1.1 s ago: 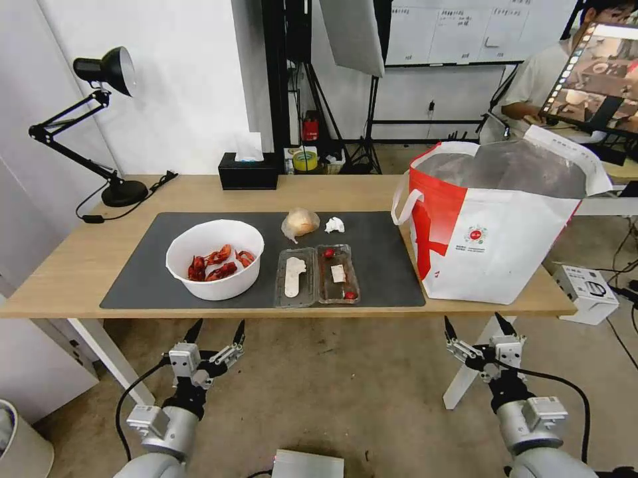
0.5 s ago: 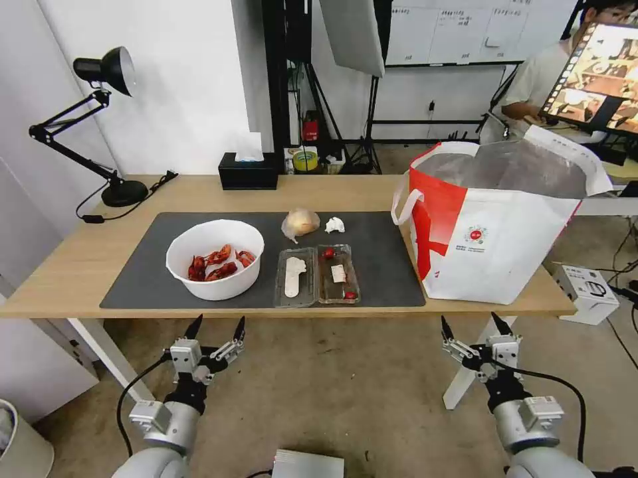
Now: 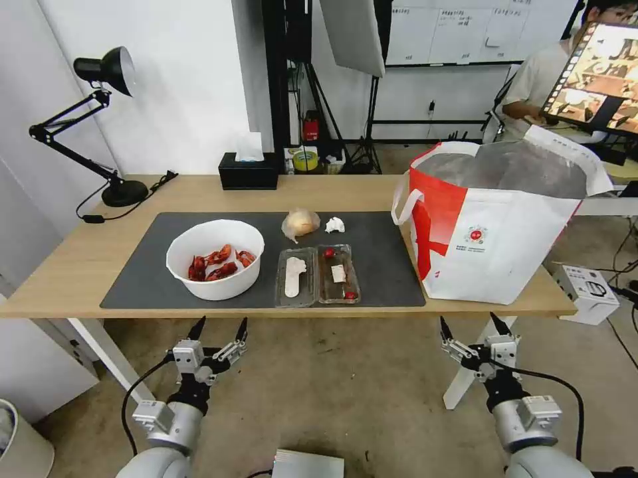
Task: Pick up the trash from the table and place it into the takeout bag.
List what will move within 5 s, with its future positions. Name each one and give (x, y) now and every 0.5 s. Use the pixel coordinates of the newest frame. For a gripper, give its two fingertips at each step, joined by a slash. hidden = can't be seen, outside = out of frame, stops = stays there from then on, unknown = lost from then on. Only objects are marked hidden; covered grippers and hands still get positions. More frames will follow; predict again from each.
clear plastic clamshell box: (317, 276) (317, 276) (317, 276) (317, 276) (317, 276) (317, 276) (317, 275) (316, 274) (317, 273) (325, 272) (332, 272)
robot's left gripper: (202, 319)/(245, 319) (251, 316)/(284, 306) (291, 318)/(308, 290) (309, 314)/(320, 282) (311, 313)/(322, 281) (306, 312)/(315, 280) (304, 310)/(315, 280) (297, 309)/(308, 278) (296, 302)/(307, 272) (310, 286)/(327, 261) (324, 275)/(353, 262)
robot's right gripper: (493, 315)/(443, 318) (493, 316)/(443, 320) (493, 316)/(443, 320) (495, 319)/(445, 322) (494, 323)/(445, 326) (492, 325)/(443, 327) (495, 327)/(446, 329) (495, 330)/(446, 331) (494, 332)/(446, 333) (492, 331)/(444, 332) (493, 327)/(445, 327)

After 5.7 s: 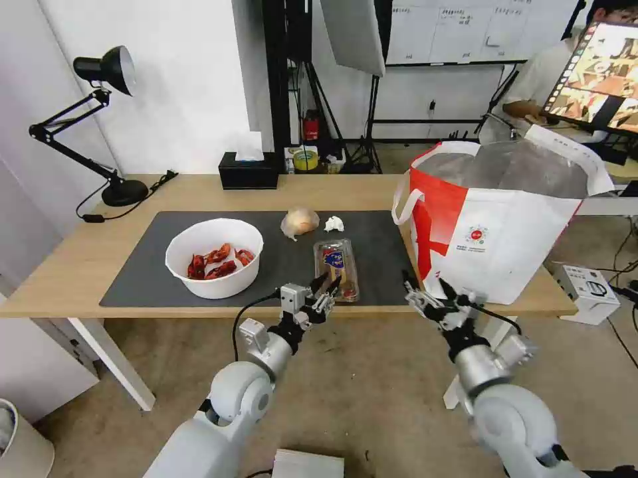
clear plastic clamshell box: (336, 271) (336, 271) (336, 271) (336, 271) (336, 271) (336, 272) (336, 272) (337, 273) (351, 274) (372, 256) (395, 233)
robot's left gripper: (326, 274)/(339, 277) (327, 281)/(328, 281) (327, 280)/(328, 280) (337, 287)/(337, 287) (339, 287)/(339, 287) (338, 287)/(339, 287) (339, 288)/(339, 289) (302, 265)/(315, 267) (246, 270)/(282, 270) (225, 285)/(266, 284) (192, 286)/(239, 287)
robot's right gripper: (439, 280)/(405, 273) (396, 274)/(370, 260) (374, 265)/(350, 250) (364, 267)/(340, 251) (355, 270)/(335, 256) (348, 268)/(340, 263) (346, 267)/(346, 267) (347, 266)/(347, 266) (356, 266)/(356, 266) (384, 262)/(384, 262) (397, 242)/(397, 242)

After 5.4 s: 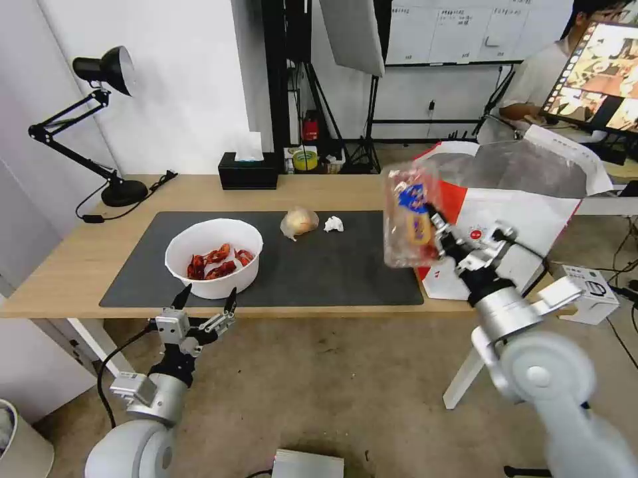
clear plastic clamshell box: (413, 214) (498, 136) (532, 126) (525, 146) (506, 166) hidden hidden hidden hidden hidden hidden
robot's left gripper: (188, 287)/(235, 289) (190, 285)/(236, 288) (198, 276)/(246, 281) (203, 276)/(251, 281) (204, 278)/(252, 283) (202, 276)/(250, 281) (199, 276)/(248, 280) (192, 286)/(239, 289) (192, 292)/(239, 296) (204, 303)/(251, 310) (201, 313)/(248, 319)
robot's right gripper: (433, 200)/(432, 200) (515, 124)/(515, 124) (564, 101)/(564, 101) (542, 133)/(542, 133) (530, 152)/(528, 149) (542, 149)/(530, 124) (534, 112)/(492, 100) (491, 197)/(442, 198) (477, 271)/(427, 273) (455, 309)/(406, 311) (448, 313)/(400, 316)

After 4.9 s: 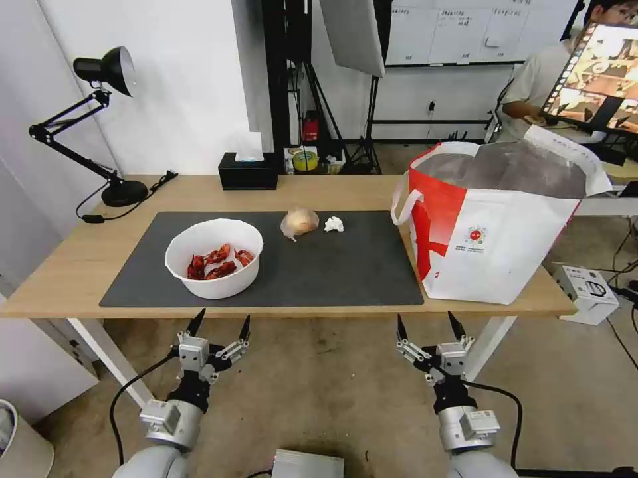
crumpled white tissue: (334, 225) (334, 225) (334, 225) (334, 225) (334, 225) (334, 225) (334, 225) (337, 222) (340, 219) (334, 218) (365, 237)
robot's left gripper: (202, 311)/(249, 318) (202, 320)/(248, 326) (198, 328)/(245, 332) (185, 329)/(235, 331) (183, 331)/(233, 333) (187, 332)/(236, 334) (187, 332)/(236, 335) (187, 332)/(236, 334) (188, 331)/(237, 334) (187, 325)/(236, 328) (184, 327)/(233, 330)
robot's right gripper: (449, 313)/(400, 317) (421, 296)/(377, 301) (388, 244)/(348, 250) (371, 203)/(333, 209) (366, 199)/(332, 204) (355, 203)/(324, 208) (353, 219)/(323, 225) (347, 221)/(333, 223) (340, 219)/(340, 219) (328, 217)/(328, 217) (361, 232)/(361, 232)

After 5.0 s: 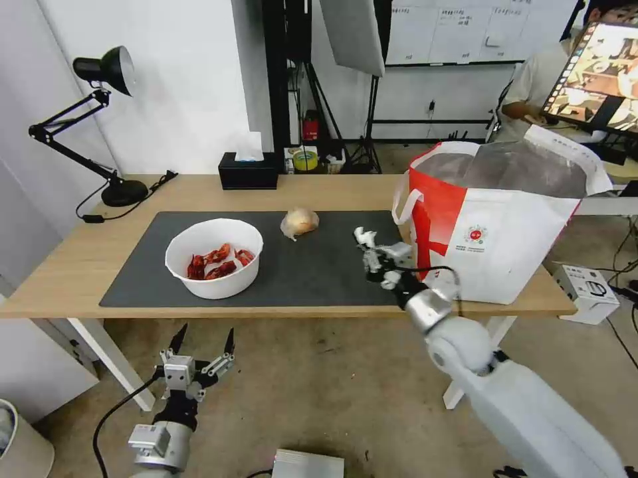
crumpled white tissue: (365, 237) (421, 221) (520, 112) (525, 115) (517, 137) hidden hidden hidden hidden hidden hidden
robot's left gripper: (184, 327)/(233, 330) (196, 326)/(243, 330) (197, 324)/(244, 329) (200, 321)/(247, 326) (200, 315)/(246, 321) (200, 315)/(246, 320) (203, 313)/(249, 320) (200, 316)/(247, 323) (199, 317)/(245, 323) (193, 319)/(239, 323) (192, 319)/(238, 323)
robot's right gripper: (361, 232)/(361, 232) (416, 205)/(416, 205) (507, 105)/(507, 105) (510, 124)/(510, 124) (515, 148)/(499, 147) (523, 139)/(485, 135) (501, 115)/(458, 113) (459, 148)/(414, 157) (450, 229)/(404, 239) (434, 299)/(389, 304) (424, 315)/(378, 321)

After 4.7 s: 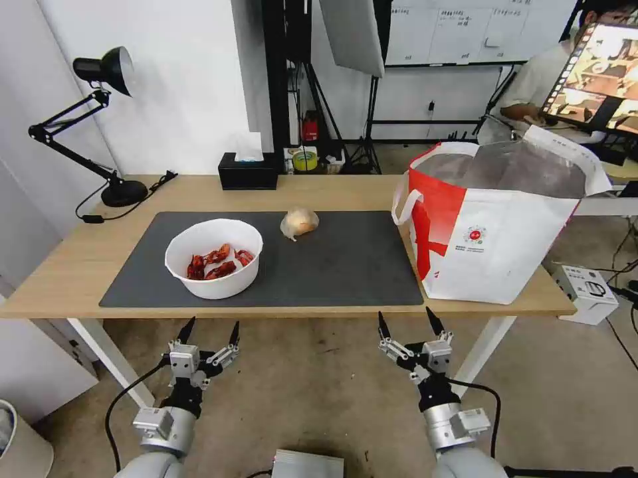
bun in plastic wrap: (300, 223) (300, 223) (300, 223) (300, 223) (300, 223) (300, 223) (299, 222) (299, 222) (299, 220) (302, 212) (333, 213)
robot's left gripper: (192, 320)/(238, 323) (192, 319)/(238, 323) (189, 324)/(236, 327) (184, 337)/(232, 338) (183, 339)/(233, 342) (188, 339)/(237, 343) (192, 340)/(241, 344) (194, 342)/(242, 347) (192, 342)/(241, 346) (191, 339)/(240, 343) (189, 335)/(237, 340)
robot's right gripper: (427, 309)/(381, 314) (423, 316)/(377, 322) (411, 293)/(367, 301) (379, 230)/(341, 238) (349, 200)/(315, 208) (317, 193)/(285, 199) (319, 200)/(288, 206) (316, 215)/(288, 222) (307, 223)/(296, 225) (302, 217)/(301, 217) (336, 215)/(334, 215)

